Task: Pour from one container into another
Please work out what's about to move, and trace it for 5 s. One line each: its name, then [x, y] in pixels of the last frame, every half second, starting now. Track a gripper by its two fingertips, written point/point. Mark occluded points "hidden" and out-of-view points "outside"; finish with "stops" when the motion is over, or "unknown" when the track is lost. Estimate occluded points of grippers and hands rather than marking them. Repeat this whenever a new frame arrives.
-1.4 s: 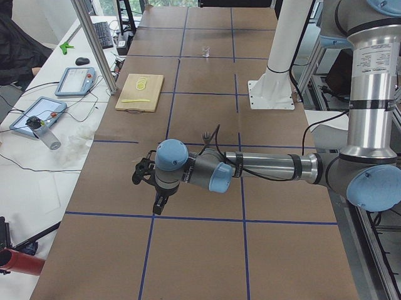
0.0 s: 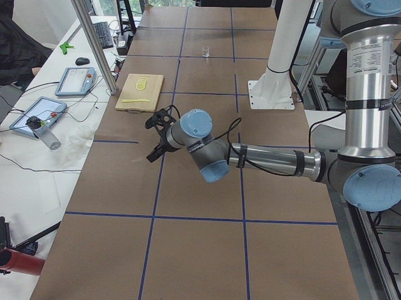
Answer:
robot's left gripper: [151, 157]/[166, 143] [167, 136]/[178, 121] [168, 129]/[176, 112] [167, 127]/[172, 109] [182, 134]/[186, 118] [193, 143]/[196, 128] [198, 142]/[201, 128] [204, 141]/[207, 127] [205, 143]/[208, 130] [205, 146]/[209, 133] [205, 147]/[209, 134]

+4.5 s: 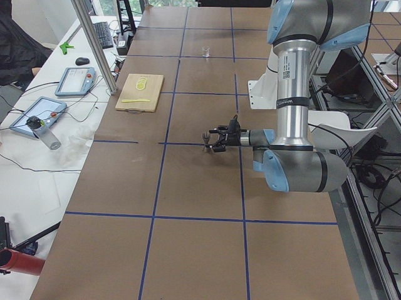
steel jigger: [206, 142] [206, 142] [206, 142] [206, 142] [206, 142] [206, 142] [206, 142] [206, 141] [204, 140] [205, 134] [206, 128]
robot's left gripper: [205, 146]/[209, 133] [205, 147]/[209, 134] [206, 148]/[210, 136] [205, 148]/[209, 135] [200, 150]/[204, 137] [199, 150]/[202, 139] [199, 149]/[203, 138] [199, 148]/[202, 139] [199, 145]/[200, 142] [200, 138]/[201, 135] [201, 132]/[202, 129]

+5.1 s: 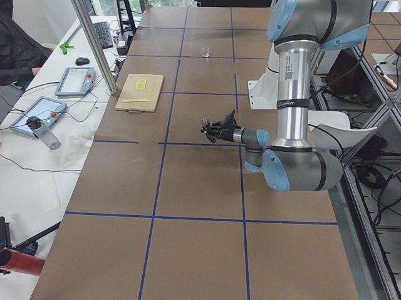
steel jigger: [206, 127] [207, 111] [208, 101] hidden hidden hidden hidden hidden hidden hidden hidden
robot's left gripper: [201, 131]/[202, 128] [203, 115]/[205, 113] [204, 99]/[207, 98] [199, 82]/[202, 82] [197, 71]/[200, 71] [194, 65]/[197, 65] stops
robot's right gripper: [198, 9]/[196, 4] [198, 9]/[196, 4] [198, 9]/[196, 4] [197, 8]/[195, 3] [197, 8]/[195, 3] [197, 8]/[195, 3] [196, 7]/[195, 2] [196, 7]/[195, 2] [197, 9]/[197, 5] [201, 21]/[203, 16] [205, 36]/[208, 30]

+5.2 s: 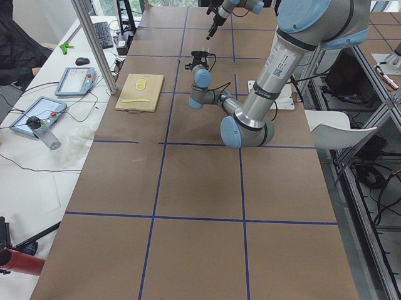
small clear glass: [206, 52] [206, 52] [206, 52] [206, 52] [206, 52] [206, 52] [206, 52] [206, 52] [205, 50] [202, 47] [197, 42]
robot's right gripper: [207, 41]/[209, 35] [207, 50]/[208, 43] [207, 53]/[208, 46] [206, 55]/[207, 48] [205, 58]/[207, 51] [205, 58]/[206, 50] [203, 56]/[204, 52] [203, 56]/[204, 52] [202, 55]/[203, 51] [199, 50]/[200, 46] [194, 45]/[195, 40]

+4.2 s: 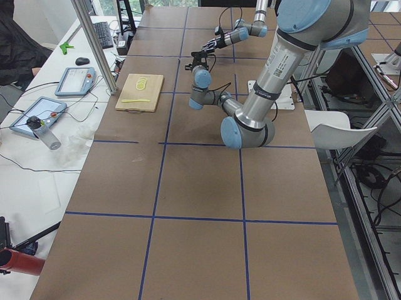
small clear glass: [204, 49] [200, 45] [195, 42] [191, 43] [187, 43] [186, 41] [185, 38] [187, 40] [190, 42] stops
robot's right gripper: [201, 53]/[202, 50] [196, 47]/[197, 43] [194, 45]/[194, 40] [189, 48]/[188, 43] [185, 47]/[183, 42] [183, 43]/[181, 38] [183, 43]/[181, 37] [183, 44]/[181, 37] [188, 47]/[186, 40] [189, 49]/[188, 41] [189, 50]/[187, 42]

